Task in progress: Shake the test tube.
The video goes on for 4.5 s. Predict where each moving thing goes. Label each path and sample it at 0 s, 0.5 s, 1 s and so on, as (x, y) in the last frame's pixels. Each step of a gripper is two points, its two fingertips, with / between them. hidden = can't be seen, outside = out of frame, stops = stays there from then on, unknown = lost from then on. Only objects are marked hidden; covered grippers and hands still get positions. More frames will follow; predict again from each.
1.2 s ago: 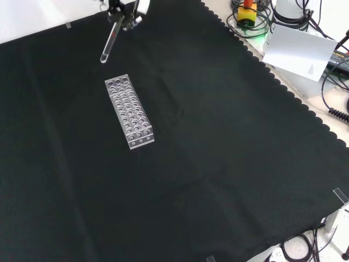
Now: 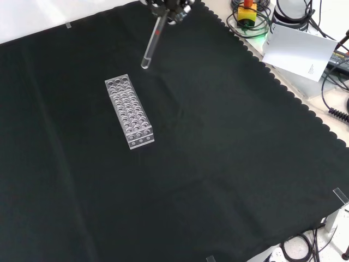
clear glass test tube: (154, 39) (144, 27) (134, 14) (118, 4) (115, 7) (126, 25) (136, 35) (141, 41) (124, 27) (115, 10)
robot gripper: (159, 13)/(168, 16) outside outside outside outside (127, 6)/(136, 9) (138, 13)/(147, 16) (143, 18)/(153, 21) (123, 8)/(133, 11) outside

